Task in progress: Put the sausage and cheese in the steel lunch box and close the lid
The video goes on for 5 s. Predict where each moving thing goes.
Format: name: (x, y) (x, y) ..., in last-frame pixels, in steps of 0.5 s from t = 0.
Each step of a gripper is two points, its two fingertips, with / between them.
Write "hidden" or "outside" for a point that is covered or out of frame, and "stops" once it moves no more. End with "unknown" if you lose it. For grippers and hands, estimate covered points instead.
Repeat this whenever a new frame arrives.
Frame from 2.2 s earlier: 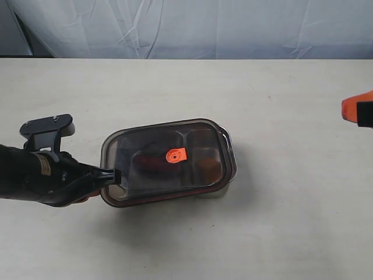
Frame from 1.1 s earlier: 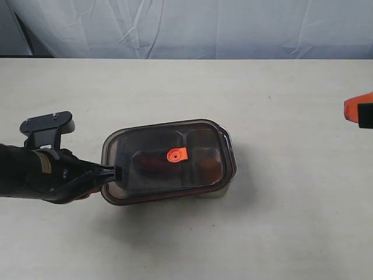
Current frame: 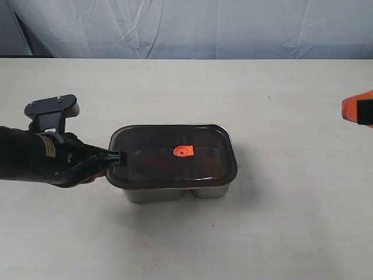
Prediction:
robot's left gripper: (106, 171)/(107, 171) (102, 177)/(102, 177) (93, 155)/(93, 155) (107, 157)/(107, 157) (111, 172)/(112, 172) (111, 171)/(112, 171) (111, 170)/(112, 170) (111, 170)/(112, 170) (111, 171)/(111, 171) (106, 156)/(106, 156) (101, 160)/(102, 160)
robot's right gripper: (341, 109)/(367, 107) (292, 148)/(293, 148) (289, 150)/(289, 150) (258, 146)/(258, 146) (228, 168)/(228, 168) (233, 162)/(233, 163) (231, 163)/(231, 163) (229, 169)/(229, 169) (227, 170)/(227, 170) stops

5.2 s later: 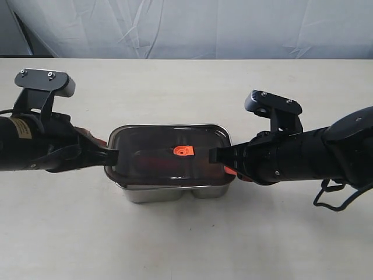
robot's left gripper: (105, 149)/(106, 149) (107, 170)/(108, 170) (106, 175)/(106, 175) (107, 173)/(107, 173) (107, 172)/(107, 172) (107, 171)/(107, 171) (107, 171)/(107, 171) (93, 160)/(94, 160) (93, 167)/(93, 168) (103, 173)/(103, 173) (103, 174)/(104, 174)
robot's right gripper: (226, 172)/(226, 172) (225, 168)/(226, 168) (222, 156)/(222, 156) (188, 191)/(188, 191) (128, 208)/(128, 208) (140, 195)/(140, 195) (142, 194)/(142, 194) (139, 177)/(139, 177) (148, 137)/(148, 137) (183, 146)/(183, 146) (199, 140)/(199, 140)

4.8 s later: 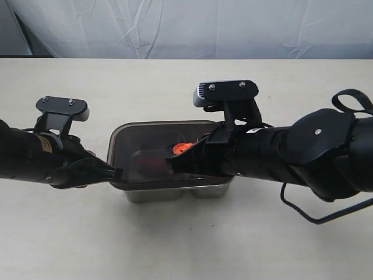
robot's left gripper: (103, 174)/(104, 174) (106, 167)/(106, 167) (107, 171)/(107, 171) (107, 169)/(107, 170) (112, 134)/(112, 134) (132, 155)/(132, 155) (139, 152)/(139, 152) (141, 152)/(141, 152) (131, 153)/(131, 153) (123, 156)/(124, 156) (133, 154)/(133, 154)
robot's right gripper: (191, 152)/(191, 152) (223, 127)/(223, 127) (258, 122)/(258, 122) (253, 123)/(253, 123) (231, 130)/(231, 130) (217, 151)/(217, 151) (209, 157)/(209, 157) (208, 160)/(208, 160) stops

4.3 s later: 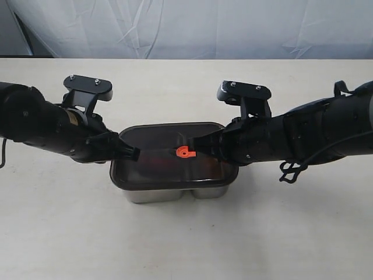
robot's left gripper: (120, 157)/(120, 157) (132, 154)/(132, 154) (133, 154)/(133, 154) (128, 135)/(128, 135) (93, 108)/(93, 108) (71, 108)/(72, 108) stops
robot's right gripper: (208, 161)/(208, 161) (208, 161)/(208, 161) (208, 161)/(208, 161) (213, 145)/(213, 145) (256, 127)/(256, 127) (297, 146)/(297, 146) (360, 112)/(360, 112) outside outside outside outside

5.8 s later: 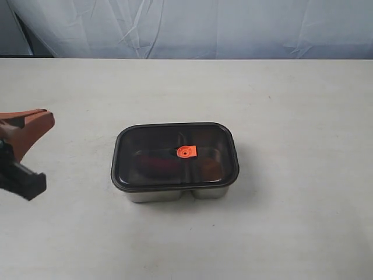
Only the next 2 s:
robot's left gripper: (49, 118)/(50, 118) outside outside stops

